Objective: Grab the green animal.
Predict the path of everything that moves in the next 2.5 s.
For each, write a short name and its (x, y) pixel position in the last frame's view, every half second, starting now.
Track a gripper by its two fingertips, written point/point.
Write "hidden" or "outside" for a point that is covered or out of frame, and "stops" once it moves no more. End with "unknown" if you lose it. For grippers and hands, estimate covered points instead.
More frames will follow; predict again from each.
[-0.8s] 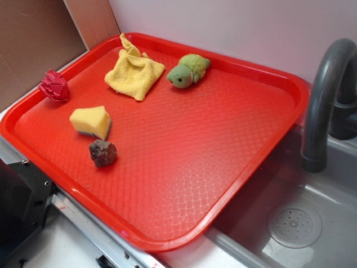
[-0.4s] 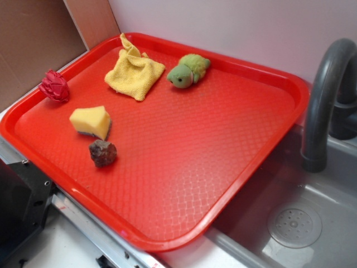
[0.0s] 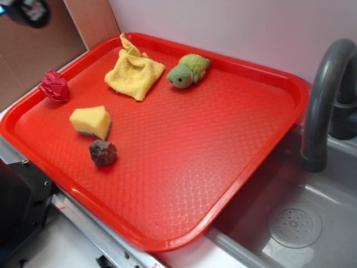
robot's right gripper: (11, 12)/(45, 20) (88, 29)/(126, 41) (138, 53)/(172, 64) (167, 63)/(198, 74) (183, 71)/(211, 83) (180, 70)/(200, 80)

